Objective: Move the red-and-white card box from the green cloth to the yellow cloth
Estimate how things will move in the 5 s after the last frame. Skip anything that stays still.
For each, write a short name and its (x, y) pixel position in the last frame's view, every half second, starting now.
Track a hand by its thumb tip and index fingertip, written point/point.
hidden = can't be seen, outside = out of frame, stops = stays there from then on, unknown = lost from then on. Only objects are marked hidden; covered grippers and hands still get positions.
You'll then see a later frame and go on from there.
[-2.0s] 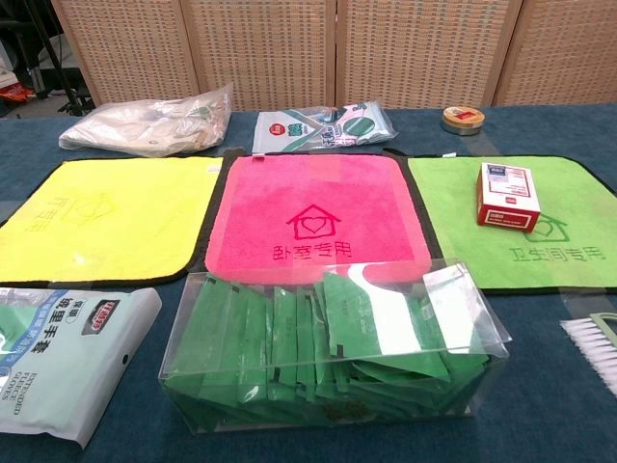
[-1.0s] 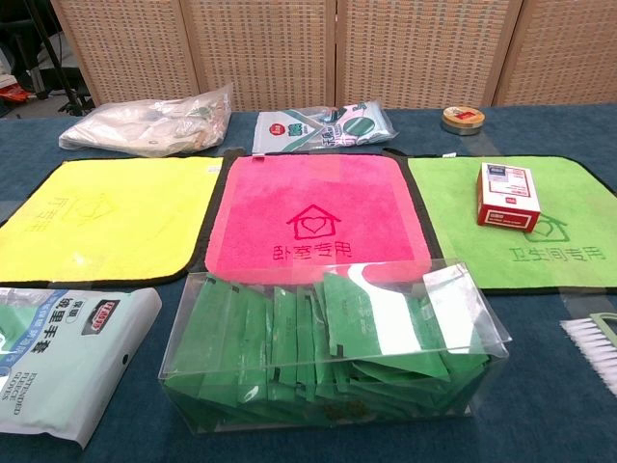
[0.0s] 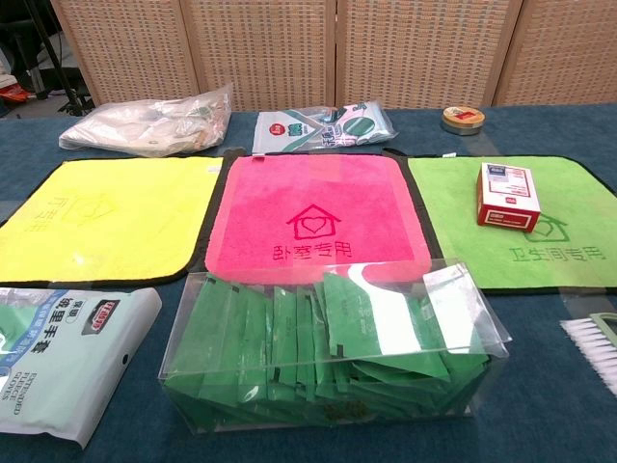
red-and-white card box: (508, 197) (508, 197) (508, 197) (508, 197) (508, 197) (508, 197) (493, 200) (469, 202) (451, 205) (425, 212) (397, 217)
right robot hand: outside (615, 64)/(595, 44) (590, 98)/(560, 84) (578, 125)/(550, 115) (571, 155)/(545, 144) (551, 176)/(524, 166) (518, 186)/(494, 176) (492, 188)/(469, 177) (472, 190)/(449, 179) (444, 198)/(420, 188) (416, 201)/(393, 191)

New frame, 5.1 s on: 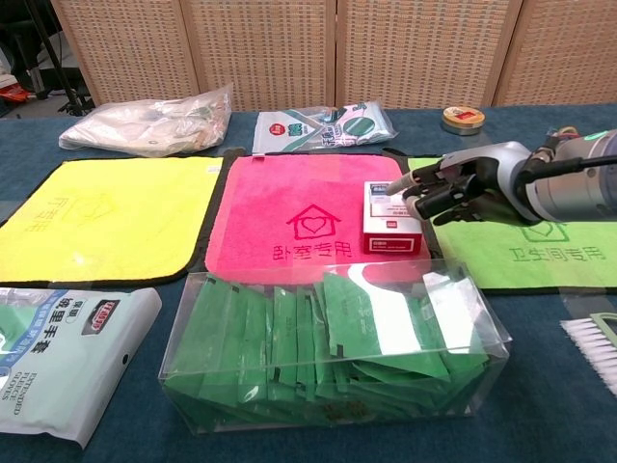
red-and-white card box: (391, 218) (359, 227) (322, 232) stops
right robot hand: (410, 202)/(388, 192) (374, 220)/(354, 208) (336, 228)/(317, 215) (389, 204)/(369, 182) (492, 181)/(455, 138) outside outside outside outside outside outside
left robot hand: outside outside outside outside outside outside (0, 251)/(24, 192) (32, 207)/(101, 155) (126, 146)/(214, 113) (254, 147)/(324, 145) (308, 181)/(370, 183)

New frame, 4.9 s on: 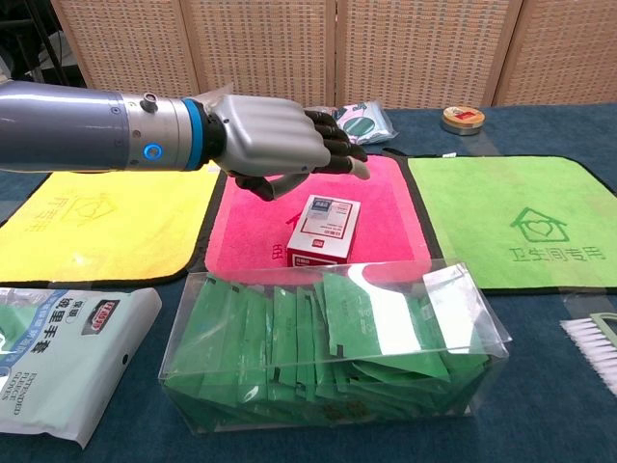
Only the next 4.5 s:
red-and-white card box: (324, 232) (324, 232) (321, 232) (296, 231) (234, 222) (157, 211) (101, 201) (89, 205) (99, 216) (99, 216)
left robot hand: (306, 174)/(367, 176) (319, 208)/(379, 213) (296, 226)/(356, 233) (265, 226)/(331, 230) (195, 214)/(264, 215) (109, 197)/(179, 200) (31, 180)/(102, 181) (0, 139)/(71, 125) (0, 106)/(66, 80) outside

